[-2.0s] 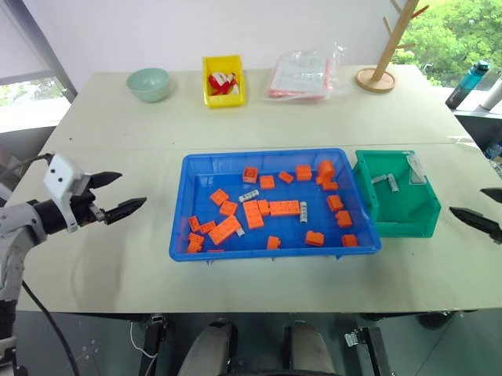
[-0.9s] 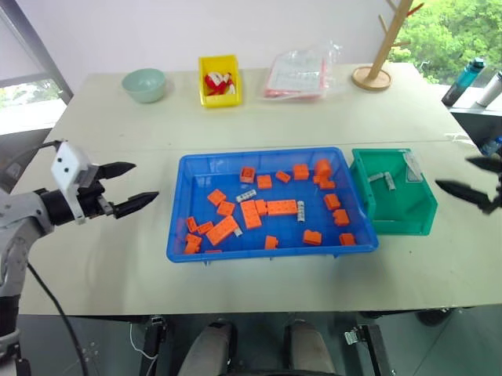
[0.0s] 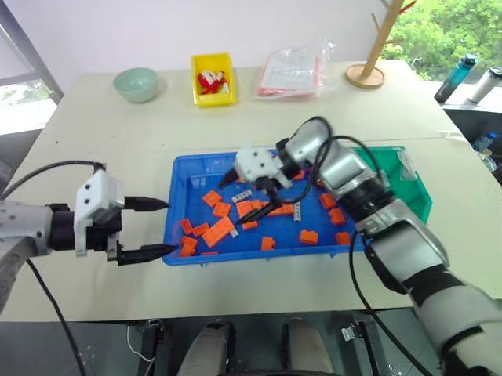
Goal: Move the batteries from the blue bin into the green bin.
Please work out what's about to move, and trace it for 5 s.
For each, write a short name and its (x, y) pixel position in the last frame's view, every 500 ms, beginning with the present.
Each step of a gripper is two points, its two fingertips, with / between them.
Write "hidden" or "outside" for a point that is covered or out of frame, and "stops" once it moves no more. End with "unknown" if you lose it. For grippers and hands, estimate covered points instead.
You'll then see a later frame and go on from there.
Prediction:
grey battery: (231, 229) (228, 230) (228, 229) (228, 229) (229, 229) (234, 222) (250, 183) (354, 170) (365, 178) hidden hidden
long orange brick: (218, 231) (215, 233) (209, 232) stops
left gripper: (169, 205)/(179, 247) (171, 206)/(181, 248) (172, 200)/(184, 242) (176, 194)/(186, 235) (176, 195)/(185, 237) (176, 194)/(185, 236) (176, 190)/(186, 232) (187, 182)/(196, 222) (192, 183)/(200, 223) (187, 183)/(195, 224) (181, 184)/(191, 225)
right gripper: (218, 186)/(235, 224) (207, 216)/(227, 248) (207, 220)/(214, 233) (212, 208)/(219, 224) (220, 216)/(233, 241) (222, 212)/(234, 239) (240, 173)/(249, 198) (351, 159)/(342, 183) (356, 134)/(343, 160) (305, 143)/(297, 171) (258, 166)/(257, 193)

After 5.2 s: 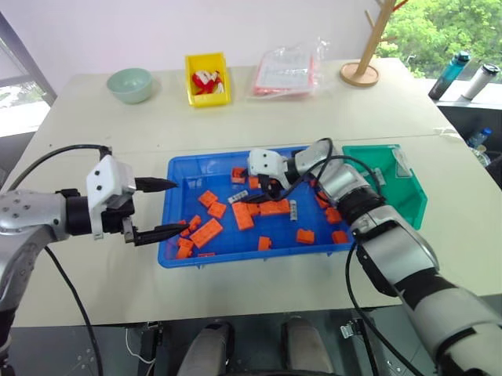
grey battery: (238, 197) (235, 192) (232, 189) (229, 190) (227, 190) (226, 190) (226, 190) (224, 183) (223, 178) (221, 178) (216, 182)
grey battery: (293, 210) (294, 210) (293, 210) (290, 210) (291, 210) (302, 210) (313, 210) (313, 210) (314, 210) (315, 210) hidden
long orange brick: (242, 215) (242, 210) (241, 206) (238, 207) (237, 207) (243, 209) (248, 212) (249, 217) stops
left gripper: (178, 185)/(190, 226) (177, 182)/(190, 222) (178, 180)/(190, 221) (176, 180)/(190, 220) (176, 179)/(190, 219) (176, 176)/(190, 217) (177, 174)/(191, 215) (177, 172)/(191, 213) (173, 170)/(188, 209) (169, 167)/(185, 205) (168, 165)/(183, 202)
right gripper: (239, 175)/(242, 201) (240, 180)/(240, 196) (238, 183)/(237, 193) (229, 179)/(228, 195) (222, 179)/(220, 197) (224, 182)/(223, 193) (226, 185)/(225, 190) (228, 183)/(228, 195) (228, 177)/(226, 188) (224, 174)/(223, 183) (219, 179)/(221, 188)

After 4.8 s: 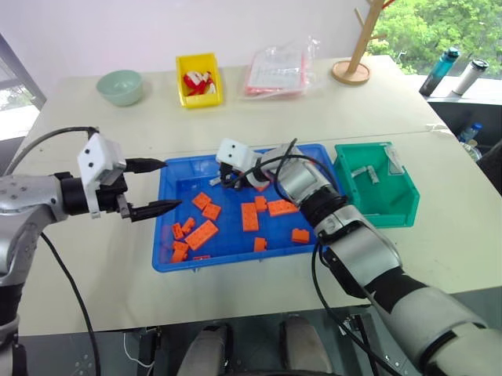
grey battery: (218, 179) (212, 186) (248, 154) (402, 166) (394, 207) (395, 208) hidden hidden hidden hidden (409, 213)
grey battery: hidden hidden (321, 212) (323, 212) (322, 212) (324, 213) (330, 214) (329, 214) (326, 213) (329, 193) (340, 159)
long orange brick: (201, 235) (201, 235) (207, 233) (210, 231) (209, 231) (211, 231) (217, 230) (217, 230) (219, 230) stops
long orange brick: (249, 217) (249, 217) (256, 216) (259, 215) (258, 215) (260, 215) (265, 216) (266, 216) (267, 216) (260, 218) (250, 221)
long orange brick: (282, 207) (282, 207) (290, 207) (293, 207) (292, 207) (294, 207) (299, 208) (300, 208) (300, 209) (289, 209) (269, 208)
left gripper: (168, 164)/(183, 201) (169, 165)/(184, 202) (177, 170)/(192, 206) (196, 161)/(210, 195) (203, 164)/(217, 197) (203, 169)/(217, 205) (210, 171)/(223, 208) (223, 171)/(234, 209) (221, 173)/(233, 210) (218, 173)/(229, 209) (213, 174)/(224, 210)
right gripper: (220, 176)/(223, 186) (217, 183)/(220, 190) (253, 152)/(251, 159) (411, 172)/(402, 177) (387, 143)/(369, 166) (334, 167)/(319, 185) (335, 196)/(317, 207) (333, 207)/(314, 215) (329, 207)/(309, 218) (332, 191)/(320, 198) (343, 162)/(335, 167)

